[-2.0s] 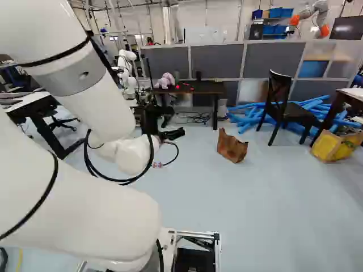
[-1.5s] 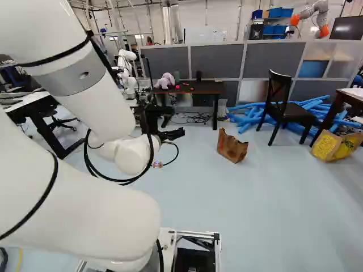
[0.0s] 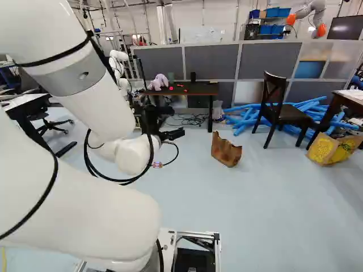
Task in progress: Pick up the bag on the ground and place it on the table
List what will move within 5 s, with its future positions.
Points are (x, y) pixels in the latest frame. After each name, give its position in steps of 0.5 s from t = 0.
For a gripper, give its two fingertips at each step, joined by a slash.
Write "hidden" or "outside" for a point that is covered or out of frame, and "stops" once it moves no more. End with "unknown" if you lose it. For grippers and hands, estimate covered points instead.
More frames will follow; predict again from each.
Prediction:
brown paper bag: (225, 151) (219, 155) (213, 158) (210, 164) (209, 172) (207, 180) (202, 189) (198, 197) stops
black robot gripper: (138, 110)/(171, 110) (138, 110)/(171, 110) (138, 110)/(171, 110) (138, 110)/(171, 110) (138, 110)/(171, 110) (138, 110)/(171, 110) (138, 110)/(172, 110) (140, 109)/(173, 109) (146, 104)/(178, 105) (155, 107)/(187, 109) (162, 118)/(192, 120)

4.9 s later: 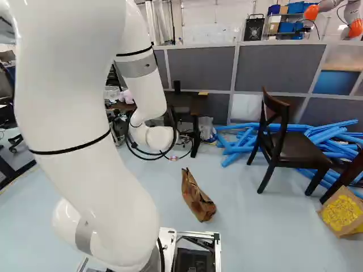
black robot gripper: (161, 116)/(191, 118) (167, 129)/(196, 130) (172, 143)/(200, 145) (175, 153)/(203, 153) (177, 159)/(205, 157) (179, 164)/(205, 161) (180, 169)/(205, 164) (182, 175)/(204, 168) (183, 181)/(203, 173) (184, 185)/(203, 177) (184, 189)/(202, 181)

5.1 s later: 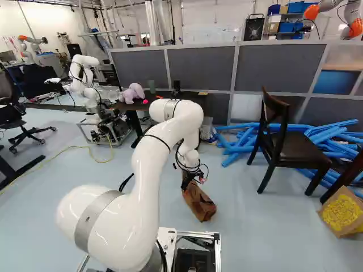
brown paper bag: (198, 197) (198, 197) (197, 199) (197, 199) (194, 199) (194, 196) (193, 194) (193, 191) (191, 194) (189, 197) (187, 200)
black robot gripper: (184, 190)/(202, 182) (184, 193)/(201, 186) (191, 192)/(194, 191) (191, 192)/(194, 191) (190, 188)/(193, 187) (190, 185)/(193, 184) (189, 182)/(192, 181) (188, 180)/(191, 178) (186, 178)/(189, 177) (184, 177)/(186, 176) (181, 175)/(184, 175)

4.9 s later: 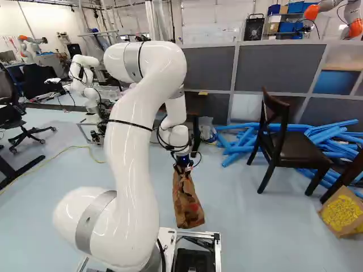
brown paper bag: (187, 200) (186, 197) (186, 195) (185, 192) (185, 190) (184, 187) (183, 184) (180, 181) (175, 177) (174, 170) (171, 167)
black robot gripper: (181, 176)/(184, 176) (181, 173)/(183, 173) (180, 171)/(183, 171) (179, 169)/(181, 169) (178, 166)/(181, 166) (178, 162)/(181, 163) (178, 158)/(180, 159) (175, 155)/(177, 155) (171, 150)/(174, 151) (170, 143)/(173, 144) (168, 139)/(171, 140)

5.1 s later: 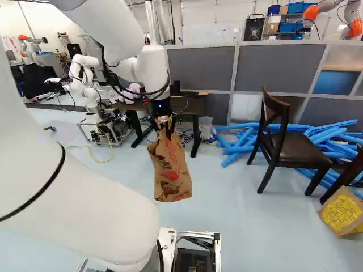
brown paper bag: (170, 166) (167, 160) (165, 153) (164, 146) stops
black robot gripper: (167, 138)/(170, 139) (165, 132)/(168, 133) (163, 125)/(166, 126) (162, 118)/(164, 119) stops

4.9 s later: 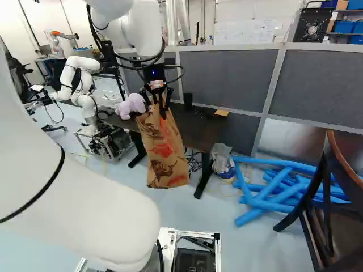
brown paper bag: (164, 145) (164, 145) (163, 145) (164, 143) (167, 137) (170, 131) (172, 127) (173, 123) (177, 118) (178, 120) (179, 126)
black robot gripper: (162, 117)/(164, 118) (162, 117)/(164, 118) (162, 117)/(165, 118) (163, 115)/(166, 116) (165, 110)/(168, 111) (167, 106)/(170, 107) (169, 102)/(172, 103) (170, 98)/(173, 99) (173, 96)/(175, 96) (173, 99)/(176, 99) (175, 104)/(178, 104)

